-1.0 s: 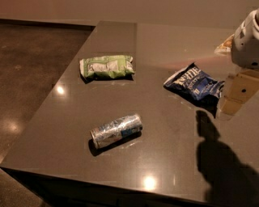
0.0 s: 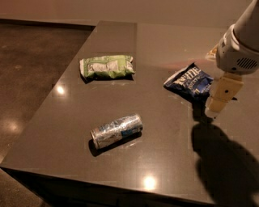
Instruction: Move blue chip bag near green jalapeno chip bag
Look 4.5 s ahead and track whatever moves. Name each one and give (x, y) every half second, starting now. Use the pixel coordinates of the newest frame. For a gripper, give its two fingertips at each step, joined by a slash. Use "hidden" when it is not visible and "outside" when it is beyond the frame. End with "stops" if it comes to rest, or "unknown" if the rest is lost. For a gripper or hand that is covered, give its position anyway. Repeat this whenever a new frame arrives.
blue chip bag: (200, 85) (200, 85) (200, 85) (200, 84) (199, 83) (195, 78) (182, 68) (168, 59) (153, 58) (148, 71)
robot gripper: (210, 116)/(207, 58) (207, 114)/(205, 62) (203, 113)/(203, 67) (201, 109)/(201, 72) (201, 100)/(201, 81) (197, 91)/(197, 76) (186, 78)/(186, 64) (171, 69)/(172, 55) (157, 68)/(157, 54) (150, 75)/(151, 52)

